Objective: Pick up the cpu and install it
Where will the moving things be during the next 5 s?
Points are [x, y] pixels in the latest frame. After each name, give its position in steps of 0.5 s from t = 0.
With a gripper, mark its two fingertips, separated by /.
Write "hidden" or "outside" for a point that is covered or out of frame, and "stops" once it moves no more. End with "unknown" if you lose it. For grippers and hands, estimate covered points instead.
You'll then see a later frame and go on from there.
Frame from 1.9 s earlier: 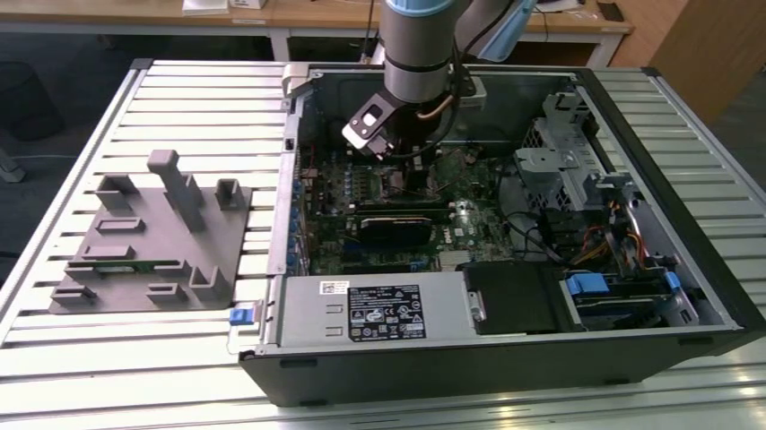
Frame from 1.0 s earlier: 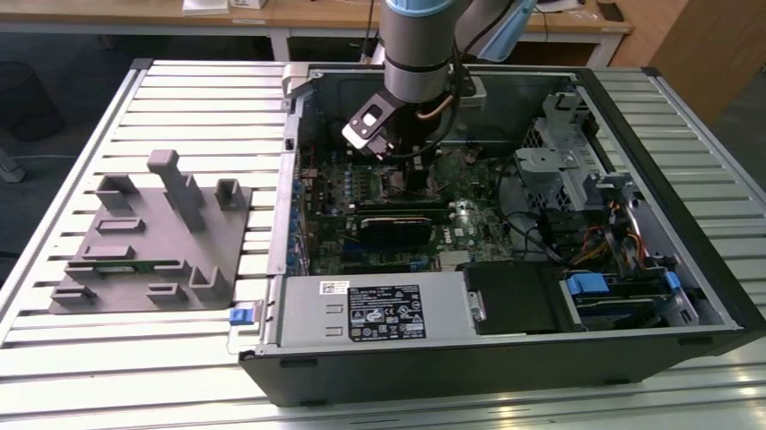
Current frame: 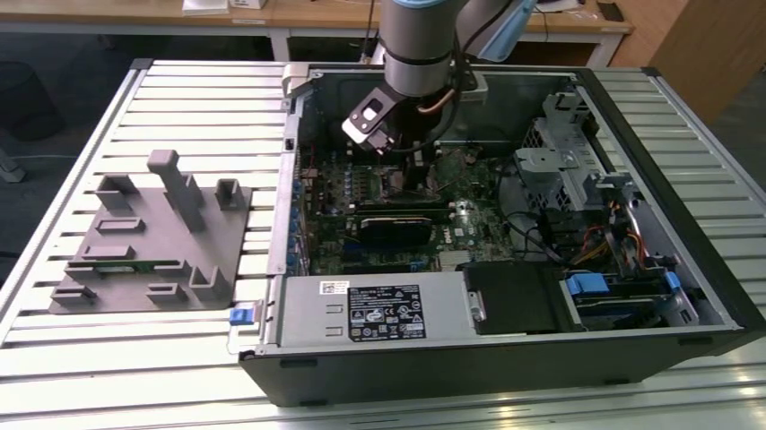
gripper: [411, 195]/[407, 171] [410, 188]/[408, 175] [410, 181]/[409, 178] [409, 177]/[409, 177] [410, 176]/[410, 175] [410, 174]/[410, 174] [410, 170]/[410, 170] [411, 167]/[411, 167] [411, 162]/[411, 162] [412, 154]/[412, 154] [413, 153]/[412, 153]

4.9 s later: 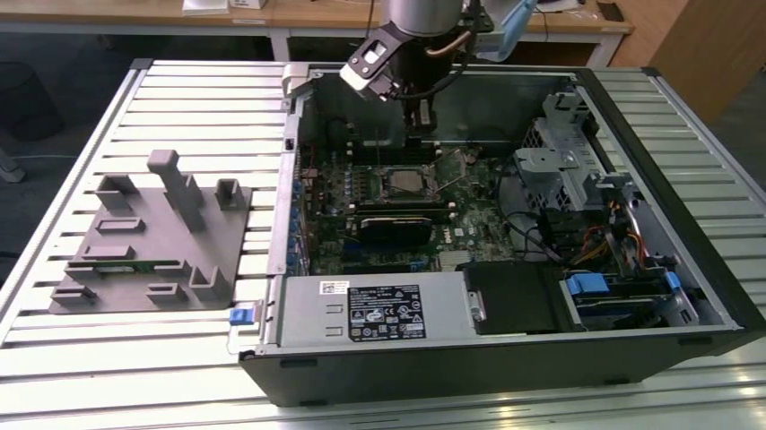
gripper: [412, 152]/[412, 152] [413, 158]/[413, 157] [419, 160]/[419, 160] [427, 160]/[427, 159] [431, 157]/[431, 156] [437, 156]/[437, 156] [445, 156]/[445, 156] [450, 157]/[450, 157] [453, 159]/[453, 159] stops

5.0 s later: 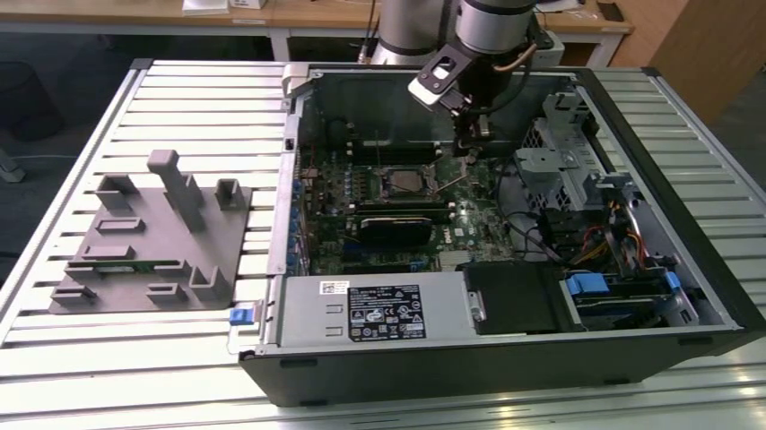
gripper: [459, 159]/[459, 159] [460, 159]/[460, 159] [461, 159]/[460, 159] [463, 159]/[462, 159] [465, 159]/[465, 159] [467, 159]/[467, 158] [471, 159]/[471, 158] [475, 160]/[474, 159] stops

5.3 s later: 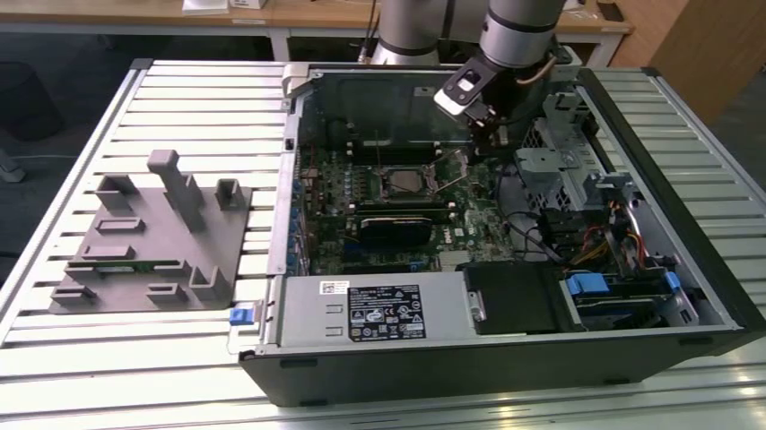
metal CPU socket cover: [448, 172] [447, 171] [446, 171] [443, 170] [438, 169] [434, 168] [427, 167] [414, 176] [408, 180] stops
gripper: [475, 165]/[475, 165] [474, 165]/[474, 165] [471, 164]/[471, 164] [467, 164]/[467, 164] [461, 164]/[461, 164] [452, 164]/[452, 164] [444, 164]/[443, 164] [436, 165]/[436, 165] [427, 165]/[427, 165] [417, 166]/[417, 166] [410, 170]/[410, 170]

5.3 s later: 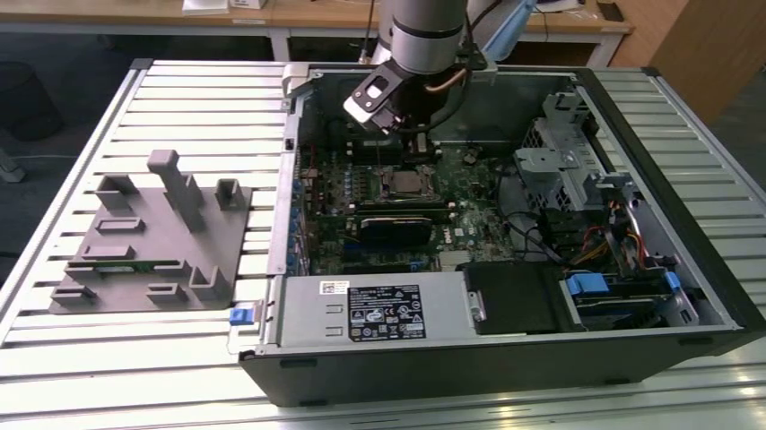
gripper: [408, 173]/[408, 173] [399, 177]/[399, 177] [396, 180]/[396, 180] [395, 184]/[395, 184] [394, 187]/[394, 187] [394, 189]/[394, 189] [394, 190]/[394, 189] [395, 189]/[395, 189] [395, 187]/[395, 187] stops

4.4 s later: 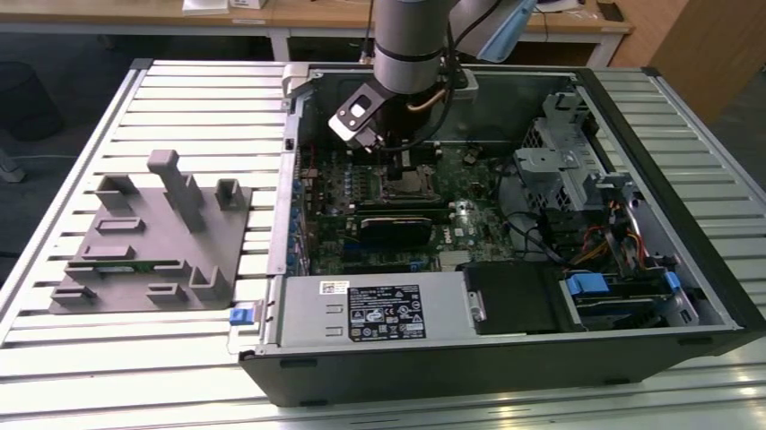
gripper: [395, 183]/[395, 183] [397, 183]/[397, 183] [401, 183]/[401, 183] [402, 183]/[402, 183] [402, 183]/[402, 182] [402, 181]/[402, 181] [403, 177]/[403, 177] [403, 172]/[403, 172] [404, 166]/[404, 166] [405, 158]/[405, 158] [407, 150]/[407, 150]

